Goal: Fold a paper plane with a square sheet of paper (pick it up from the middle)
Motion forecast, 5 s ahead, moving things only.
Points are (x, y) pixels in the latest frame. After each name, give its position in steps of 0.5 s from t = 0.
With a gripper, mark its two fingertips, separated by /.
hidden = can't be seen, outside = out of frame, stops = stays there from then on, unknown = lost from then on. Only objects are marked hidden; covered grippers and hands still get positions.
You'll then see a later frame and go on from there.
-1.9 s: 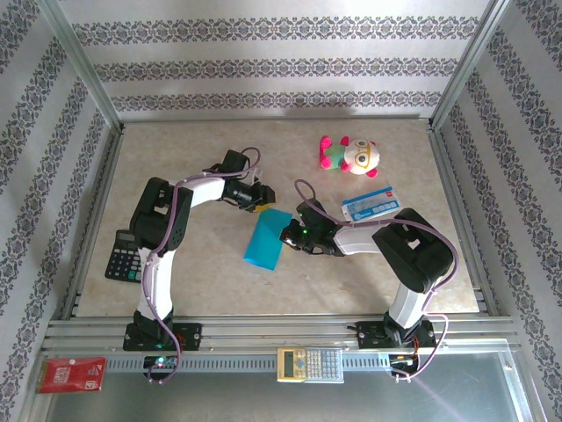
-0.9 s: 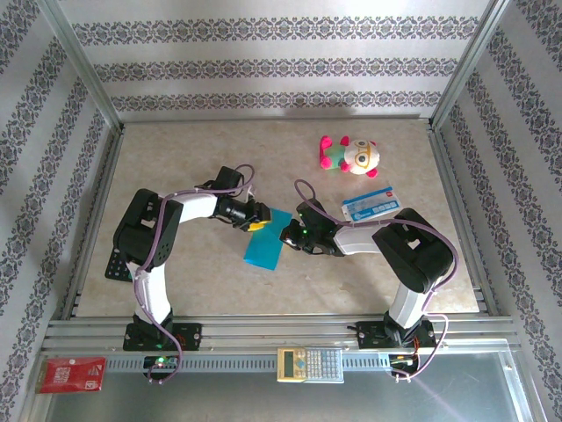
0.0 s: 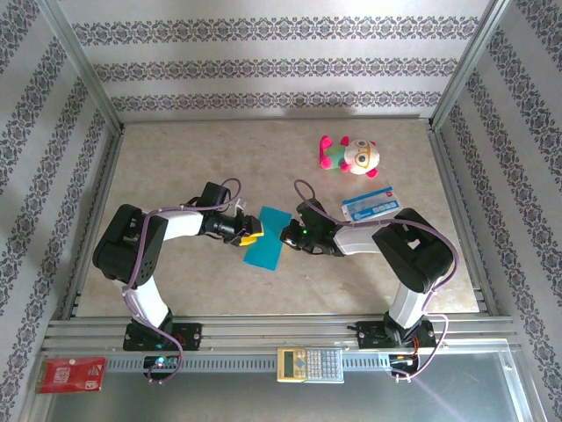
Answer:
robot's left gripper: (256, 239)/(264, 234) (255, 241)/(262, 237) (257, 242)/(264, 237) (254, 246)/(260, 242) (254, 248)/(257, 246) (254, 252)/(255, 252) (253, 257)/(254, 257) stops
robot's right gripper: (285, 240)/(285, 240) (285, 240)/(285, 240) (285, 240)/(285, 240) (285, 240)/(285, 240) (285, 240)/(285, 240) (297, 239)/(301, 241) (263, 235)/(264, 235) (255, 239)/(256, 239) (259, 238)/(260, 238) (260, 234)/(260, 234) (257, 229)/(257, 229)

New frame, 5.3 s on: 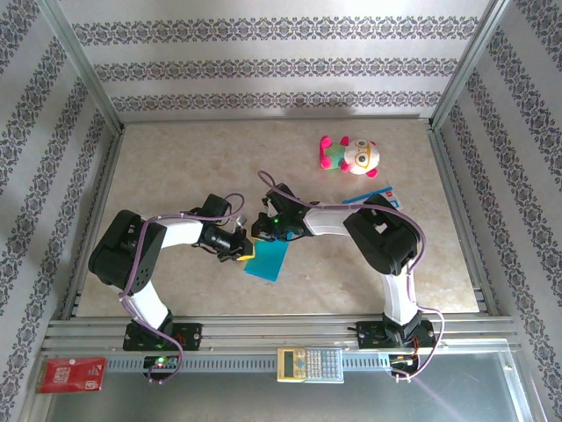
robot's left gripper: (253, 260)/(253, 260) (253, 260)/(253, 260) (253, 260)/(253, 260) (253, 260)/(253, 260) (253, 260)/(253, 260) (253, 260)/(253, 260) (253, 260)/(253, 260) (253, 259)/(253, 259) (251, 257)/(256, 254) (259, 240)/(259, 240) (261, 242)/(262, 242)
robot's right gripper: (253, 235)/(253, 235) (258, 232)/(258, 232) (259, 231)/(259, 231) (262, 224)/(262, 224) (267, 215)/(267, 215) (281, 202)/(281, 202) (267, 215)/(267, 215) (260, 230)/(260, 230) stops

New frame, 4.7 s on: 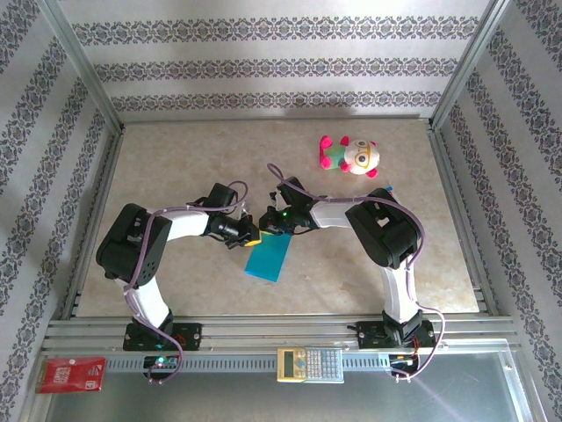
robot's left gripper: (260, 241)/(261, 240) (261, 242)/(261, 242) (260, 245)/(260, 244) (258, 252)/(259, 252) (254, 263)/(255, 263) (250, 274)/(251, 273) (246, 268)/(253, 266) (254, 253)/(261, 251) (267, 246)/(268, 246) stops
robot's right gripper: (260, 230)/(261, 230) (261, 229)/(261, 229) (262, 229)/(262, 229) (262, 229)/(262, 229) (262, 229)/(262, 229) (262, 229)/(262, 229) (260, 232)/(260, 232) (275, 219)/(282, 219) (298, 244)/(317, 245) (290, 262)/(305, 264) (283, 270)/(297, 273)

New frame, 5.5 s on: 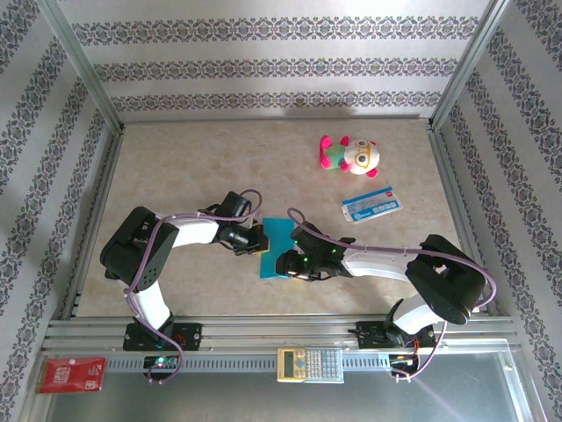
robot's left gripper: (268, 250)/(268, 250) (268, 250)/(269, 250) (268, 250)/(269, 250) (268, 250)/(269, 250) (268, 250)/(269, 250) (268, 250)/(271, 249) (270, 256)/(283, 263) (275, 266)/(289, 281) (281, 267)/(284, 270) (284, 268)/(284, 269) (284, 272)/(284, 273)
robot's right gripper: (279, 271)/(292, 274) (278, 269)/(291, 273) (277, 264)/(291, 268) (277, 255)/(291, 259) (284, 248)/(291, 251) (287, 246)/(288, 246) (288, 248)/(288, 248) (287, 249)/(287, 249) (287, 249)/(287, 249) (290, 241)/(296, 245) (288, 232)/(292, 234)

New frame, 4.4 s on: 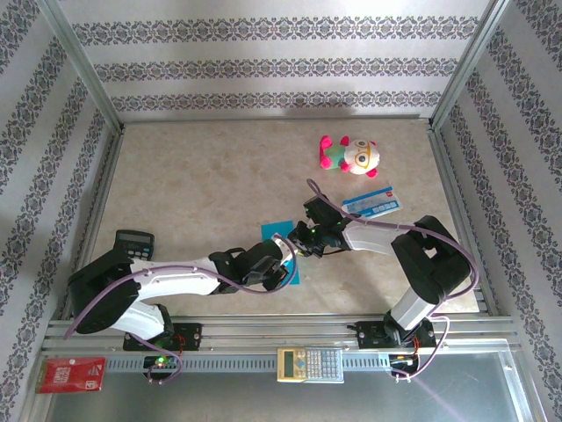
robot's left gripper: (284, 268)/(285, 269) (283, 273)/(284, 273) (280, 268)/(280, 268) (274, 266)/(275, 267) stops
robot's right gripper: (288, 246)/(292, 248) (292, 231)/(297, 233) (286, 239)/(290, 241) stops

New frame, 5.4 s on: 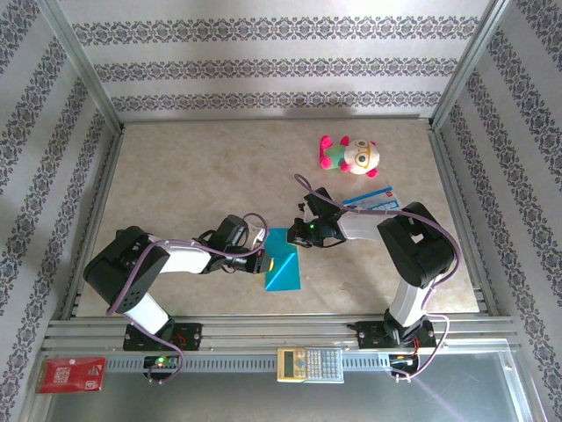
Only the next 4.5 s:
robot's right gripper: (288, 242)/(290, 242) (288, 242)/(290, 242) (288, 242)/(290, 242) (288, 242)/(290, 242) (287, 240)/(290, 241) (291, 230)/(295, 231) (284, 271)/(284, 271) (269, 282)/(269, 282) (263, 280)/(263, 280) (264, 282)/(264, 282)

